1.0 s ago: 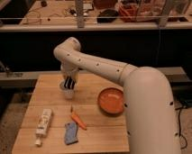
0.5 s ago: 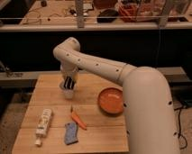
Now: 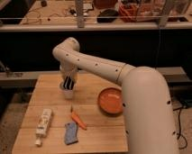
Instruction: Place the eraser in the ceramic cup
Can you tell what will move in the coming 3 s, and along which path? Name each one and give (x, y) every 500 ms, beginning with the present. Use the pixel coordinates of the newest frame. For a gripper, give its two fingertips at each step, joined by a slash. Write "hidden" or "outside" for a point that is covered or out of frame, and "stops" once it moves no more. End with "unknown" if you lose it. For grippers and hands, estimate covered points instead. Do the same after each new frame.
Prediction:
robot gripper: (64, 81)/(74, 83) (64, 81)/(74, 83) (64, 81)/(74, 83) (64, 81)/(74, 83) (62, 81)/(75, 83) (61, 81)/(76, 83) (59, 81)/(77, 83)

